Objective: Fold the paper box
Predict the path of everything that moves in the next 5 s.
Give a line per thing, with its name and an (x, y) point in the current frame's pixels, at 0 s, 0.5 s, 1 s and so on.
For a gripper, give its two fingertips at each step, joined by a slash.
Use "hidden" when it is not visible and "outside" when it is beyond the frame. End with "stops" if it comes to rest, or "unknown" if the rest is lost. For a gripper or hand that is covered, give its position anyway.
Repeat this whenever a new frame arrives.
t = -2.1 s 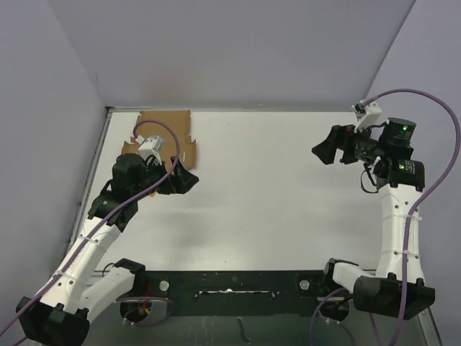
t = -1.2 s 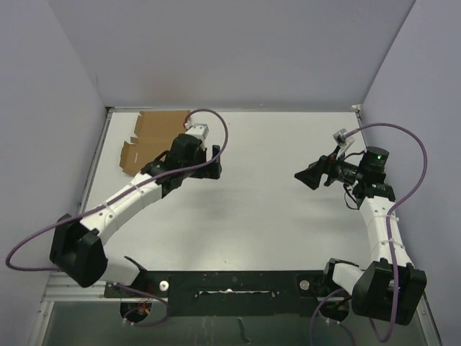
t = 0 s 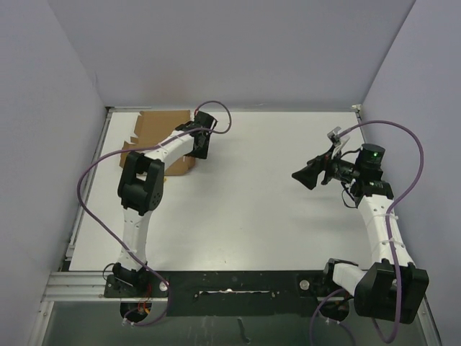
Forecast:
brown cardboard box blank: (160, 142) (168, 141) (204, 146) (247, 166) (261, 190) stops
robot's left gripper: (189, 156)/(198, 157) (194, 158)/(195, 158) (223, 166)/(225, 167) (253, 205)/(254, 206) (249, 215)/(258, 228) (211, 198)/(226, 197) (207, 208)/(221, 201) (211, 202)/(223, 195) (216, 198)/(225, 192) stops
robot's right gripper: (293, 174)/(307, 162) (292, 174)/(307, 162) (292, 174)/(307, 162) (295, 172)/(312, 161) (297, 171)/(315, 160) (290, 177)/(304, 164) (277, 189)/(285, 181) (276, 193)/(280, 188) stops

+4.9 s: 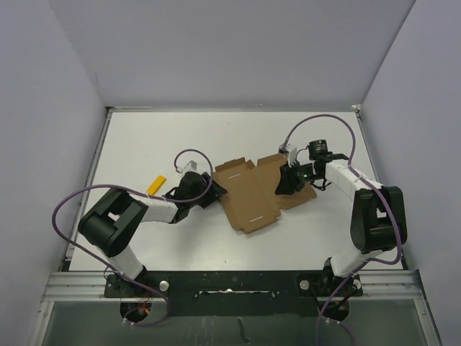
brown cardboard box blank: (261, 190) (264, 192) (259, 198) (253, 198) (250, 198) (251, 197) (255, 194) (255, 194) (254, 194) (252, 191) (249, 187)
robot's left gripper: (218, 197)/(226, 191) (222, 197)/(223, 196) (213, 189)/(214, 189) (207, 187)/(208, 188) (204, 189)/(205, 189) (195, 187)/(206, 188) (189, 173)/(209, 182) (214, 156)/(237, 171) (215, 157)/(229, 171) (227, 162)/(228, 163) (210, 166)/(212, 167)
robot's right gripper: (276, 193)/(278, 190) (276, 198)/(278, 196) (288, 181)/(301, 172) (293, 179)/(306, 173) (285, 187)/(289, 184) (288, 182)/(288, 181) (292, 179)/(292, 178) (291, 180)/(291, 179) (290, 180)/(291, 179) (290, 179)/(290, 178) (288, 181)/(293, 173)

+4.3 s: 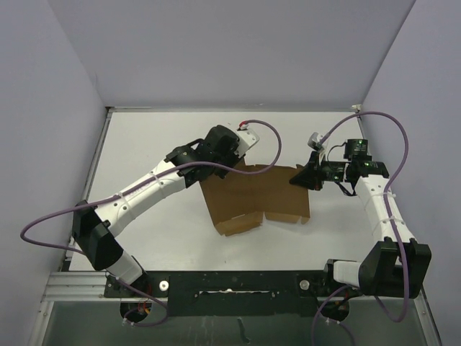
brown cardboard box blank: (254, 193) (251, 189) (248, 184) (246, 184) (246, 183) (254, 174) (254, 175) (251, 176) (251, 177) (251, 174) (252, 171)
robot's left gripper: (223, 160)/(227, 165) (224, 162)/(225, 163) (210, 167)/(211, 168) (206, 171)/(207, 172) (204, 170)/(207, 172) (197, 166)/(206, 170) (211, 167)/(212, 167) (213, 154)/(214, 154) (224, 157)/(225, 158) (233, 163)/(235, 163) (222, 173)/(224, 174)

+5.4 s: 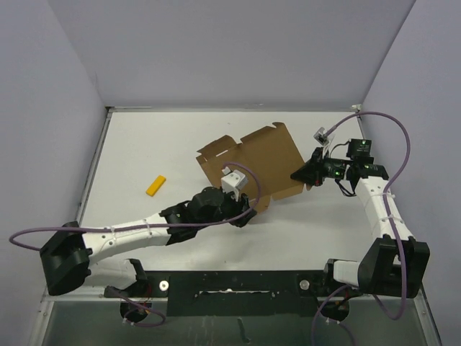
robot's left gripper: (247, 204)/(256, 210) (254, 193)/(267, 204) (258, 193)/(271, 205) (256, 191)/(268, 200) (255, 190)/(263, 196) (254, 187)/(262, 193) (253, 182)/(263, 189) (229, 184)/(247, 193) (192, 207)/(206, 205) (202, 199)/(213, 198) (210, 191)/(214, 191)

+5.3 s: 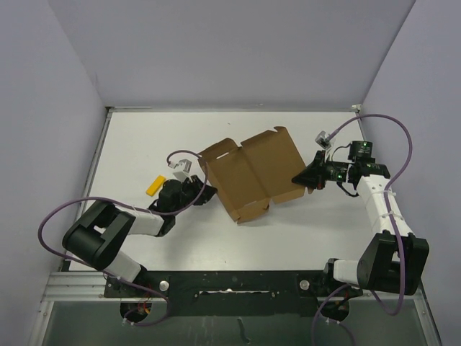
brown cardboard box blank: (254, 172) (254, 174) (255, 173) (248, 178) (246, 180) (245, 187) (246, 197) (247, 192) (249, 187) (250, 171) (252, 154)
robot's left gripper: (214, 189)/(216, 188) (196, 186)/(208, 188) (173, 148)/(196, 153) (184, 145)/(195, 145) (190, 153)/(198, 154) (197, 169)/(203, 171) (203, 184)/(210, 188) (199, 193)/(207, 197) (189, 190)/(202, 197) (185, 195)/(199, 197) (194, 181)/(206, 184)
robot's right gripper: (292, 179)/(293, 178) (294, 179)/(294, 178) (294, 179)/(294, 178) (290, 182)/(290, 181) (288, 183)/(288, 182) (286, 183)/(286, 182) (284, 183)/(284, 182) (285, 184)/(285, 183) (288, 181)/(288, 180) (293, 173)/(293, 172) (294, 162)/(295, 161)

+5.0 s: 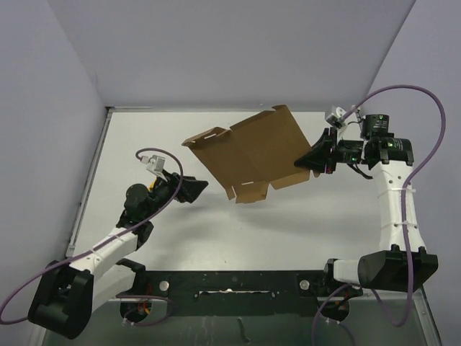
brown cardboard box blank: (252, 153) (247, 151) (248, 148) (251, 151) (252, 152) (259, 148) (266, 156) (256, 183) (252, 191) (252, 190) (253, 186)
robot's left gripper: (195, 177)/(207, 181) (198, 168)/(205, 173) (201, 170)/(201, 171) (198, 174)/(199, 175) (200, 179)/(201, 180) (193, 172)/(195, 177) (172, 149)/(182, 163) (208, 142)/(210, 155) (218, 156)/(217, 170) (225, 164)/(222, 177) (226, 168)/(223, 181)
robot's right gripper: (295, 162)/(295, 160) (297, 159)/(297, 157) (299, 156)/(299, 155) (300, 157)/(301, 154) (299, 155)/(299, 154) (302, 155)/(302, 154) (303, 164)/(304, 163) (299, 177)/(300, 175) (294, 184)/(294, 182) (294, 181)/(294, 179) (294, 177)/(294, 175)

